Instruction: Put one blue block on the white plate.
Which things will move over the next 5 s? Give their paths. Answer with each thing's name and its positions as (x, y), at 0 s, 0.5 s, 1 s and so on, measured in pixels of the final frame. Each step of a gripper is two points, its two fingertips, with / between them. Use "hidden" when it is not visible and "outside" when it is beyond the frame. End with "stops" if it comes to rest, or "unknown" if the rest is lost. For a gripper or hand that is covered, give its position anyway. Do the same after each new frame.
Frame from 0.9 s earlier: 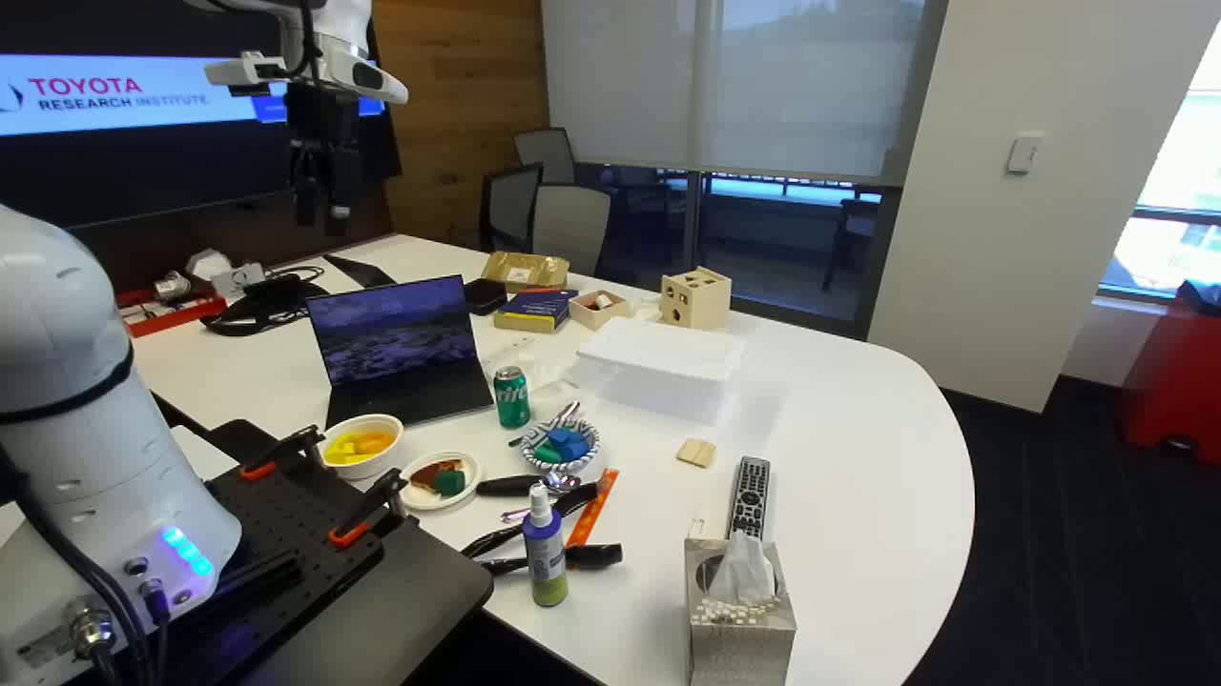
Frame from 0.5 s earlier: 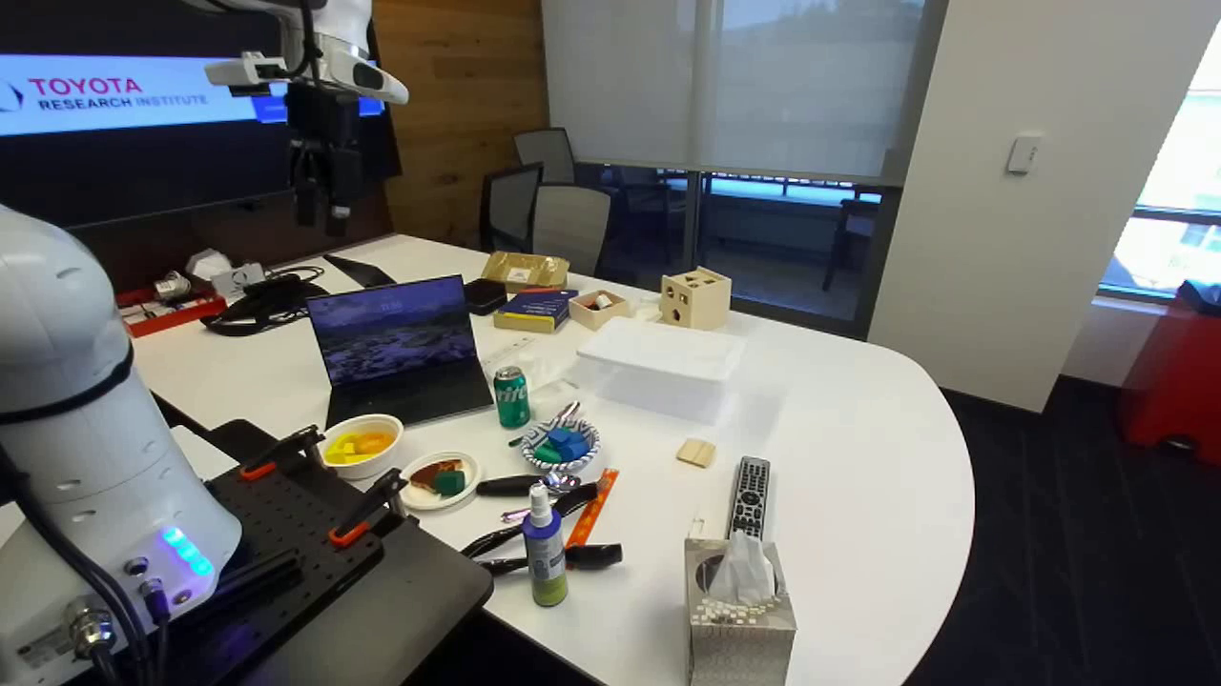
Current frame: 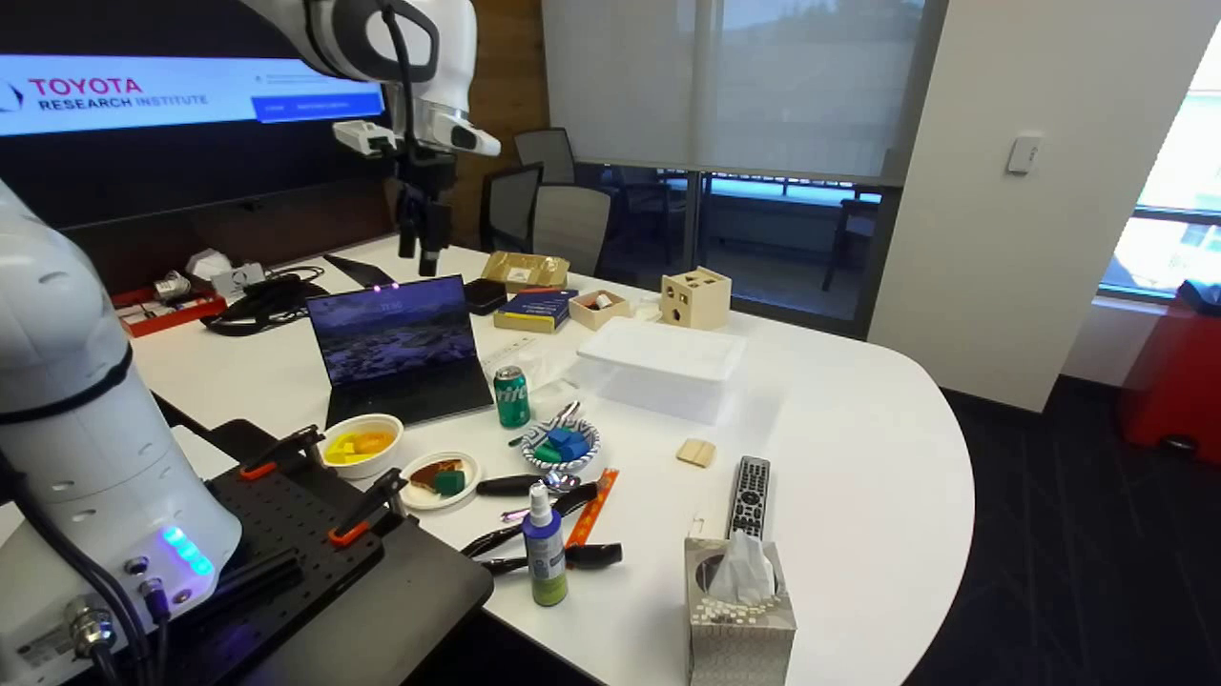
blue block: (561, 436) (561, 436) (561, 436) (561, 436) (561, 436) (561, 436) (561, 437) (558, 432) (549, 414) (534, 408) (505, 424)
gripper: (427, 274)/(406, 257) (500, 332)/(496, 308) (517, 379)/(531, 358) (531, 409)/(555, 390) (535, 436)/(561, 416) (543, 439)/(568, 420) (547, 445)/(571, 425) (555, 443)/(566, 434) (553, 432)/(561, 425) (526, 407)/(535, 401) (469, 430)/(481, 425)

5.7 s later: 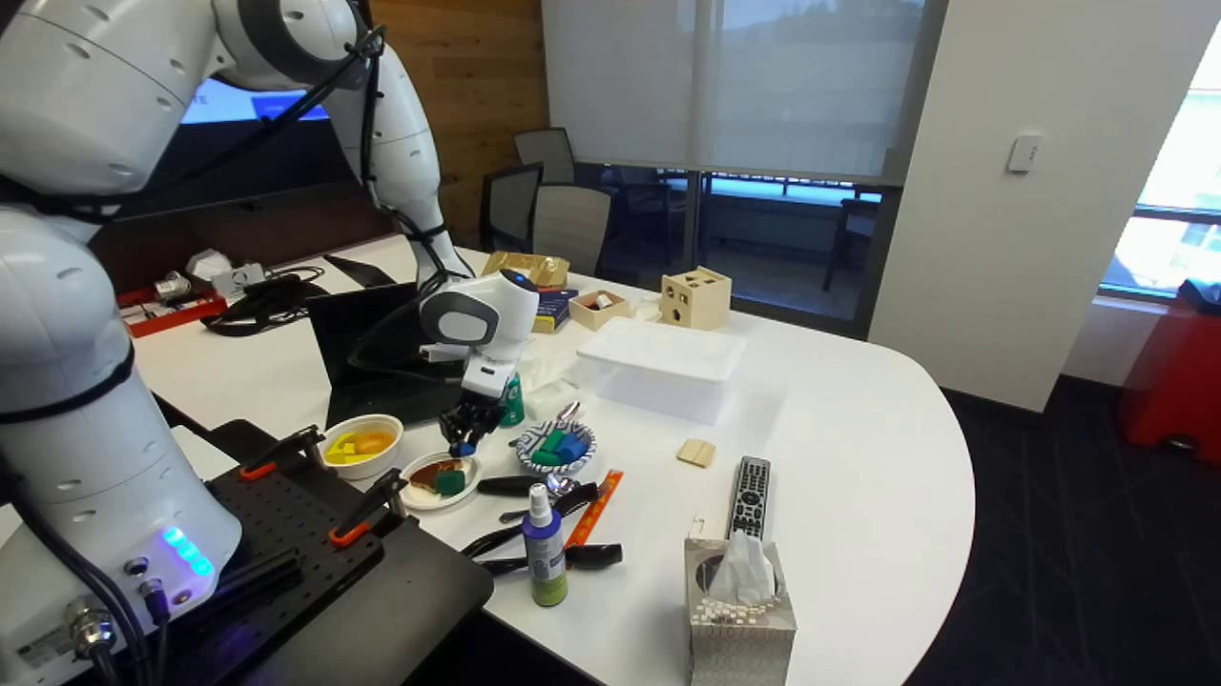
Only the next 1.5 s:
gripper: (456, 455)/(470, 451) (451, 463)/(470, 457) (460, 453)/(498, 436) (462, 407)/(496, 380)

